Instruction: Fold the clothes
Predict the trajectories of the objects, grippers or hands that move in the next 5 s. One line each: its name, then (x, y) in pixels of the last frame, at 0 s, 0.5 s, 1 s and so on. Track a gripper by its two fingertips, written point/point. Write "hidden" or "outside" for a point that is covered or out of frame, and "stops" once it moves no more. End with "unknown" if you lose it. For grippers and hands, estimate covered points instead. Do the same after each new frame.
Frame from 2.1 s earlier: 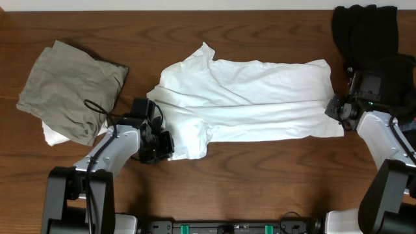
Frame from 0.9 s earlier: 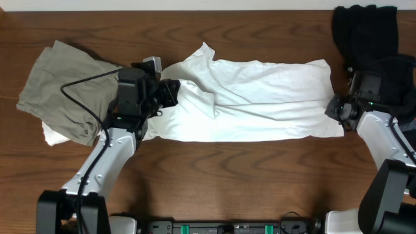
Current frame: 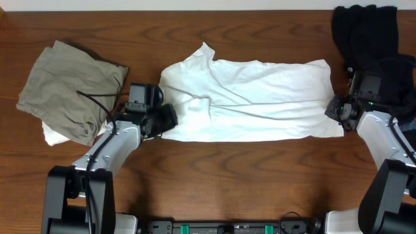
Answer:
robot's left gripper: (174, 121)/(174, 120) (156, 124)/(158, 123) (148, 127)/(159, 122) (151, 113)/(162, 110) (198, 121)/(209, 124) (200, 118)/(210, 122) (205, 124)/(216, 131) (205, 121)/(214, 129) (205, 122)/(214, 130) (205, 115)/(213, 122) (203, 119)/(213, 128)

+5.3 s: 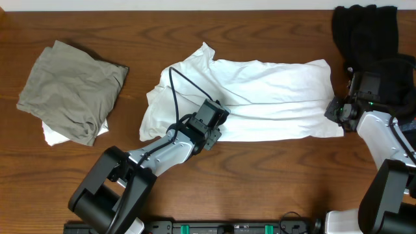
robot's left gripper: (205, 123)/(211, 128) (209, 122)/(210, 123) (214, 107)/(214, 107) (208, 108)/(212, 111) (205, 107)/(205, 107) (213, 121)/(214, 121) (184, 70)/(188, 71) (169, 33)/(189, 33) (188, 52)/(204, 52) (199, 48)/(214, 47) (210, 48)/(210, 48)
robot's right gripper: (335, 111)/(341, 114) (335, 111)/(341, 114) (335, 111)/(341, 114) (335, 111)/(341, 114) (335, 111)/(341, 114) (335, 109)/(343, 113) (342, 70)/(363, 76) (318, 68)/(348, 74) (315, 75)/(344, 81) (315, 77)/(345, 83) (318, 78)/(343, 83)

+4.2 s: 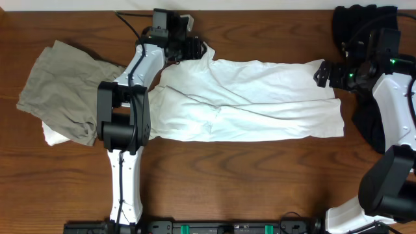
white t-shirt: (239, 101) (239, 101) (239, 101) (240, 99) (240, 98) (240, 98) (240, 98) (242, 101) (245, 104) stops
robot's left gripper: (191, 47)/(206, 47) (204, 49)/(216, 48) (209, 48)/(209, 48) (205, 33)/(206, 33) (209, 41)/(209, 41) (208, 43)/(208, 43) (207, 45)/(208, 45) (202, 54)/(203, 54) (196, 77)/(197, 77) stops
robot's right gripper: (315, 76)/(345, 82) (315, 77)/(345, 83) (319, 75)/(343, 80) (316, 69)/(341, 74) (309, 68)/(334, 72) (307, 62)/(330, 66) (307, 61)/(315, 63) (320, 68)/(323, 68) (334, 72)/(336, 73) (332, 61)/(344, 65) (318, 67)/(332, 71)

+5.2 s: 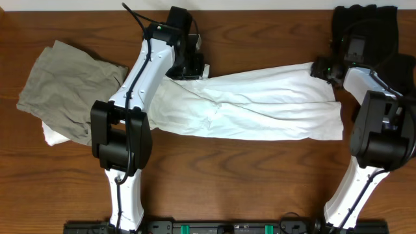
white t-shirt: (246, 105) (246, 105) (246, 106) (246, 108) (246, 111) (246, 114) (247, 117) stops
robot's left gripper: (197, 76)/(198, 76) (197, 76)/(198, 76) (196, 78)/(197, 78) (194, 91)/(194, 91) (192, 96)/(193, 96) (190, 101)/(192, 101) (193, 108)/(195, 108) stops
robot's right gripper: (313, 66)/(327, 70) (318, 67)/(321, 68) (322, 70)/(322, 70) (331, 76)/(332, 77) (332, 97)/(333, 97) (344, 108)/(345, 108) (340, 121)/(351, 124) (339, 114)/(352, 117) (335, 110)/(346, 113) (332, 113)/(344, 116) (337, 113)/(350, 117)

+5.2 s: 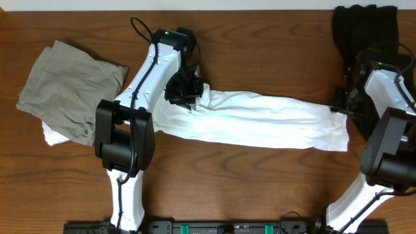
white t-shirt: (247, 119) (247, 119) (247, 119) (248, 118) (250, 117) (252, 114) (254, 107) (254, 105) (251, 112) stops
robot's left gripper: (192, 108)/(195, 108) (192, 108)/(195, 108) (192, 108)/(195, 108) (192, 108)/(195, 108) (194, 105)/(194, 105) (191, 91)/(192, 91) (194, 71)/(194, 71) (195, 72)/(196, 72) (198, 89)/(198, 89) (200, 100)/(201, 99) (198, 108)/(199, 107)
robot's right gripper: (334, 111)/(348, 115) (332, 109)/(346, 112) (333, 104)/(348, 108) (329, 110)/(341, 113) (336, 107)/(336, 107) (348, 77)/(348, 77) (353, 57)/(353, 57) (353, 63)/(353, 63) (357, 85)/(357, 85) (352, 107)/(352, 107) (353, 115)/(355, 115)

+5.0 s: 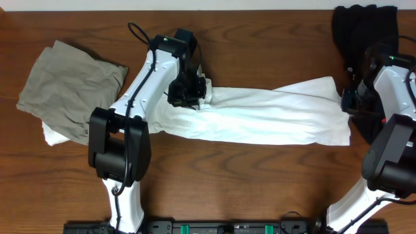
robot's left gripper: (198, 108)/(199, 107) (197, 110)/(198, 110) (195, 110)/(196, 110) (194, 109)/(195, 109) (194, 109)/(195, 109) (194, 109)/(195, 109) (194, 109)/(195, 109) (194, 109)/(195, 109) (194, 109)/(195, 109) (193, 112)/(194, 112) (190, 121)/(201, 120)
robot's right gripper: (353, 115)/(355, 115) (345, 111)/(346, 112) (337, 112)/(343, 114) (344, 116)/(352, 119) (340, 120)/(346, 122) (343, 124)/(343, 124) (348, 124)/(348, 124) (345, 122)/(347, 123) (343, 118)/(343, 118) (335, 123)/(335, 123) (330, 131)/(330, 131)

